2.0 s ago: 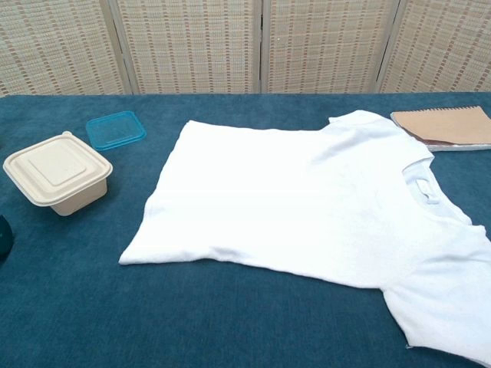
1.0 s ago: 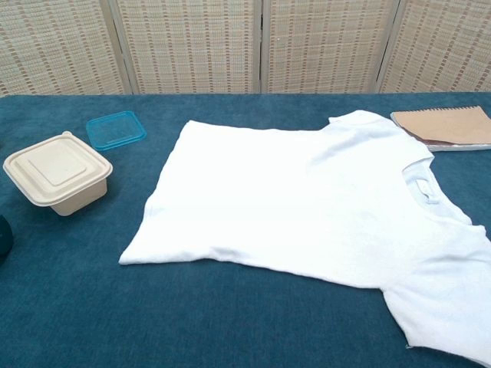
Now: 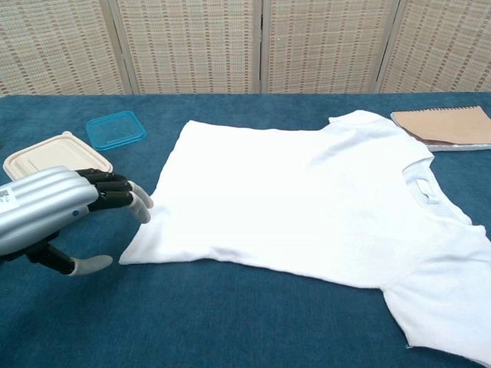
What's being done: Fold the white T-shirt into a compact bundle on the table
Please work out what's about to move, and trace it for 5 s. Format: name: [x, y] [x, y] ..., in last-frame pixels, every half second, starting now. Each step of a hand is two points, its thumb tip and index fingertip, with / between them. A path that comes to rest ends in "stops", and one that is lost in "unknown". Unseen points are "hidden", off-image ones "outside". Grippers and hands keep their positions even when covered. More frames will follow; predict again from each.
left robot hand: [110, 260]/[146, 221] [125, 268]/[153, 235] [130, 265]/[152, 236] [138, 261]/[145, 246] [142, 241]/[148, 231] [138, 234]/[143, 225] [133, 234]/[138, 225] [133, 237]/[138, 227] [135, 238]/[140, 228] [136, 238]/[140, 229] [131, 234]/[136, 225]
right robot hand: outside outside outside outside outside outside [489, 277]/[488, 243] [489, 286]/[480, 258] [489, 287]/[475, 261] [489, 281]/[469, 261] [483, 270]/[471, 265]

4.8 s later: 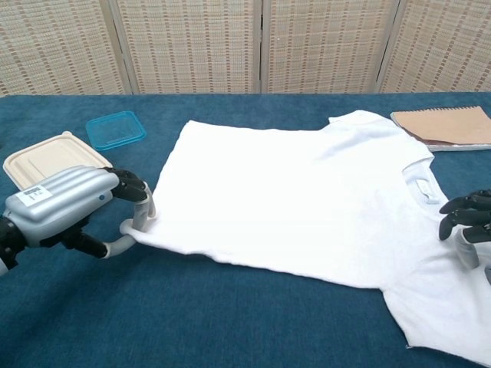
white T-shirt: [315, 211] [315, 210] [311, 209] [298, 224] [290, 242] [272, 274] [270, 274] [271, 270] [283, 259] [281, 253] [276, 252]
left robot hand: [134, 238]/[138, 229] [128, 228]/[134, 219] [93, 209]/[98, 199] [13, 214]/[20, 201] outside outside outside [47, 238]/[52, 228] [85, 214]/[91, 205] [96, 205]/[102, 197] [97, 201]/[111, 184]
right robot hand: [486, 271]/[473, 267] [479, 267]/[469, 261] [489, 225]/[486, 216] outside outside outside outside outside outside [483, 191]/[479, 183] [460, 191]/[454, 184]

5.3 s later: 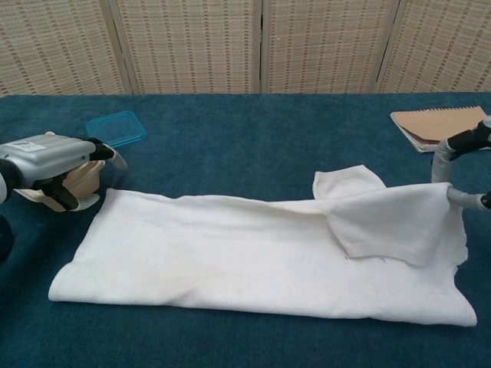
left robot hand: [97, 197]/[124, 167] [91, 188]/[121, 137] [67, 180]/[98, 121] [33, 180]/[66, 115] [16, 181]/[49, 114] [10, 180]/[44, 112] [3, 173]/[35, 103] [0, 170]/[26, 99] [0, 167]/[21, 95] [5, 172]/[31, 112] [18, 193]/[60, 168]
right robot hand: [446, 192]/[440, 184] [434, 202]/[429, 194] [438, 222]/[421, 201] [449, 243]/[414, 205] [434, 254]/[411, 224] [416, 246]/[407, 234] [400, 201]/[398, 194] [389, 174]/[388, 167] [387, 164]/[379, 127] [388, 156]/[371, 74] outside

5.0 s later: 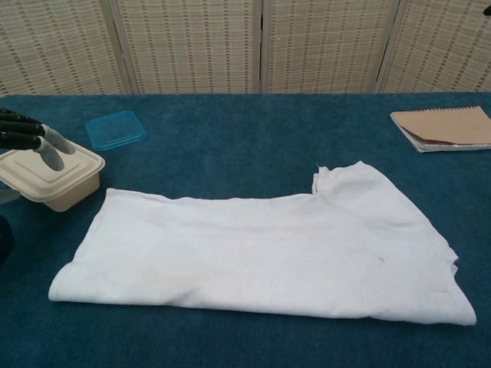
white T-shirt: [271, 252] [271, 252] [271, 252] [271, 252] [271, 252] [271, 252] [271, 252] [269, 252] [258, 249] [220, 242] [157, 234]
left robot hand: [18, 193]/[60, 168] [60, 219]/[110, 185] [71, 230]/[121, 200] [75, 240]/[125, 211] [86, 244]/[133, 218] [96, 245]/[126, 229] [101, 243]/[115, 235] [96, 235]/[108, 227] [69, 218]/[83, 208] [37, 191]/[47, 179] [2, 160]/[5, 146]

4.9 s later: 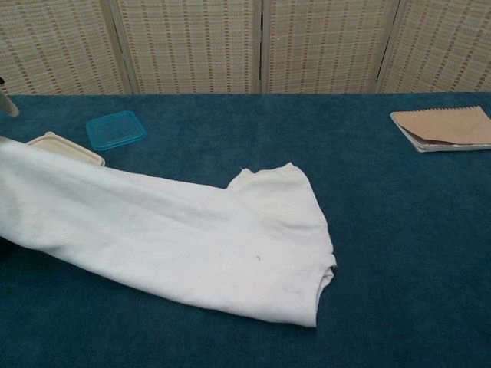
white T-shirt: [157, 233] [157, 237] [194, 242] [215, 246] [222, 247] stops
left robot hand: [0, 158]/[0, 143] [11, 169]/[26, 158] [110, 183]/[123, 178] [198, 211]/[209, 206] [249, 224]/[259, 217] [270, 243]/[280, 232] [268, 259]/[329, 207] [294, 241]/[373, 162] [224, 259]/[306, 186] [210, 280]/[277, 220] [223, 284]/[268, 241]

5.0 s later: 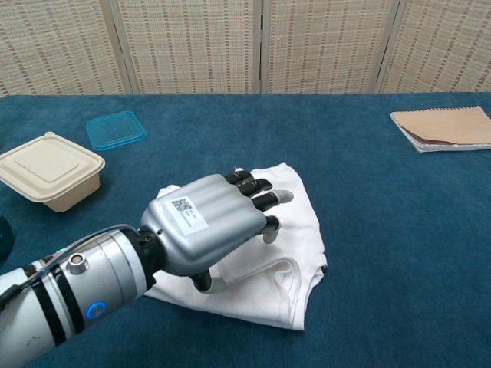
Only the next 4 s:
left robot hand: [223, 284]/[268, 241] [255, 255]/[262, 246] [286, 213]/[292, 205] [301, 198]/[308, 190] [303, 203]/[320, 174] [285, 210]/[323, 137] [206, 175]/[234, 97] [20, 191]/[43, 104] outside

